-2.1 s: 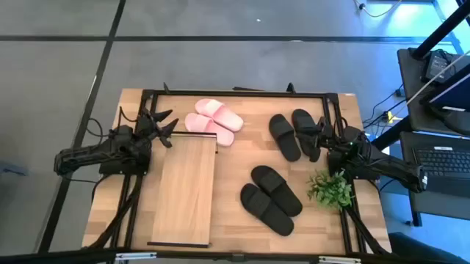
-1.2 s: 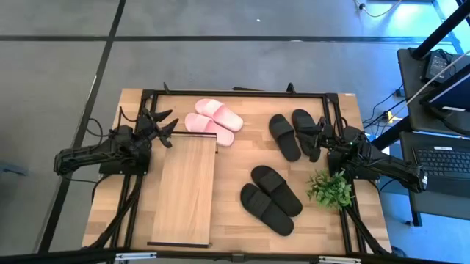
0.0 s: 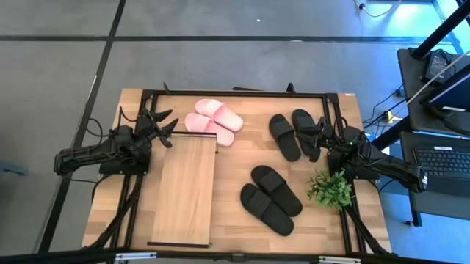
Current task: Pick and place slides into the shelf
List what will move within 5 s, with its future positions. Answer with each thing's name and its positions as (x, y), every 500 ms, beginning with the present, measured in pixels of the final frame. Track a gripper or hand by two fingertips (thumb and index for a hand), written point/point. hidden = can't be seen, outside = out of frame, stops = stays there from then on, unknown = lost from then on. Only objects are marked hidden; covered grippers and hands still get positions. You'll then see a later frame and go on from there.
robot's right gripper: (295, 135)/(297, 130) (295, 135)/(297, 130) (295, 135)/(297, 130) (295, 135)/(297, 130) (295, 135)/(297, 130) (295, 135)/(297, 130) (296, 134)/(297, 129) (296, 134)/(297, 129) (302, 126)/(304, 121) (306, 121)/(308, 115) (304, 124)/(308, 113)

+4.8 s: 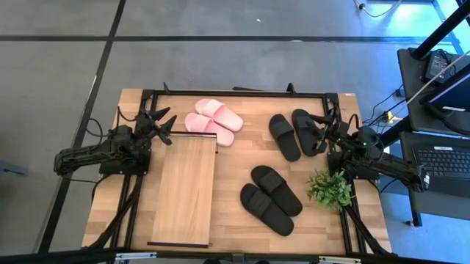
pink slide sandal: (219, 114) (219, 114) (219, 114) (219, 114) (219, 114) (219, 114) (219, 114) (219, 115) (218, 119) (220, 121) (229, 113)
pink slide sandal: (209, 129) (209, 129) (209, 129) (209, 129) (209, 129) (209, 129) (209, 129) (208, 130) (208, 136) (207, 140) (208, 142)
human hand: outside outside outside outside outside (238, 246)/(246, 237) (234, 243)/(241, 236) (235, 245)/(241, 239) (235, 251)/(240, 245) (236, 256)/(242, 251) (242, 259)/(248, 254)
robot's right gripper: (305, 122)/(308, 115) (303, 125)/(309, 111) (298, 115)/(304, 103) (261, 107)/(267, 94) (230, 108)/(231, 95) (224, 105)/(224, 94) (220, 112)/(220, 102) (220, 114)/(220, 105) (219, 114)/(219, 110) (219, 114)/(219, 113) (230, 102)/(230, 101)

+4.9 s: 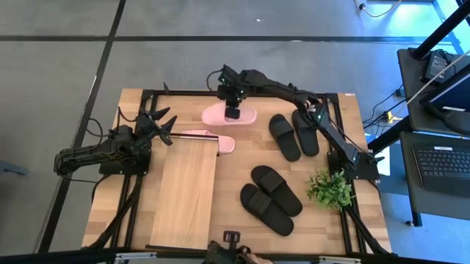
pink slide sandal: (228, 114) (230, 108) (217, 130) (202, 141) (188, 152) (189, 150) (191, 147) (192, 146) stops
robot's left gripper: (170, 109)/(176, 116) (170, 109)/(176, 116) (162, 103)/(170, 109) (150, 100)/(160, 103) stops
robot's right gripper: (227, 105)/(227, 104) (229, 95)/(229, 95) (213, 118)/(213, 117) (193, 132)/(193, 132) (186, 140)/(186, 139) (189, 134)/(189, 134) (190, 134)/(190, 132) (190, 134)/(191, 127) (191, 132)/(193, 123) (192, 134)/(194, 120) (196, 131)/(199, 116)

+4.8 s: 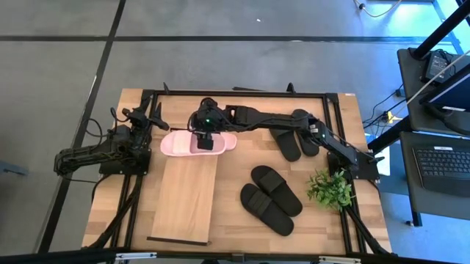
robot's left gripper: (151, 100)/(160, 103) (151, 100)/(160, 103) (151, 100)/(161, 103) (151, 101)/(161, 104) (151, 100)/(160, 103) (165, 106)/(172, 113) (166, 109)/(173, 116) (160, 103)/(168, 110) stops
robot's right gripper: (194, 132)/(196, 117) (210, 128)/(212, 113) (226, 126)/(225, 112) (227, 116)/(229, 104) (230, 124)/(230, 113) (230, 124)/(230, 114) (230, 124)/(230, 114) (231, 125)/(231, 114) (232, 137)/(230, 128) (233, 140)/(233, 132) (231, 145)/(231, 136)

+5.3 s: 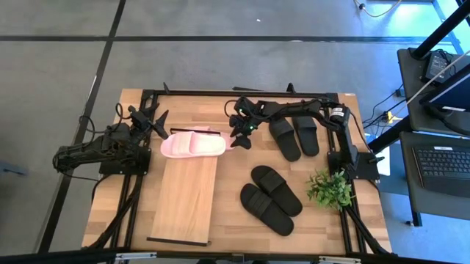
pink slide sandal: (209, 138) (210, 139) (213, 138) (215, 135) (215, 135) (217, 135) (218, 135) (218, 136) (219, 137) (235, 111) (240, 92)
robot's right gripper: (231, 145)/(231, 136) (231, 138)/(234, 128) (235, 136)/(240, 127) (234, 134)/(239, 123) (240, 127)/(246, 118) (240, 131)/(247, 123) (237, 134)/(245, 128) (238, 134)/(242, 131) (241, 128)/(242, 126) (257, 101)/(259, 100) (271, 80)/(273, 78)

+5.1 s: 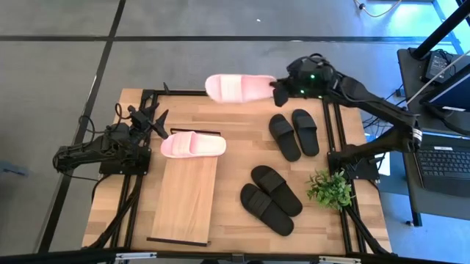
pink slide sandal: (241, 88) (224, 125) (201, 158) (192, 172) (191, 169) (191, 166) (189, 169) stops
robot's right gripper: (270, 85)/(272, 84) (254, 123)/(255, 123) (232, 155)/(233, 154) (223, 169)/(224, 169) (221, 168)/(223, 167) (221, 167)/(222, 167) (218, 166)/(220, 166) (217, 167)/(221, 167) (217, 169)/(221, 168) (215, 170)/(224, 168) (223, 165)/(232, 162)

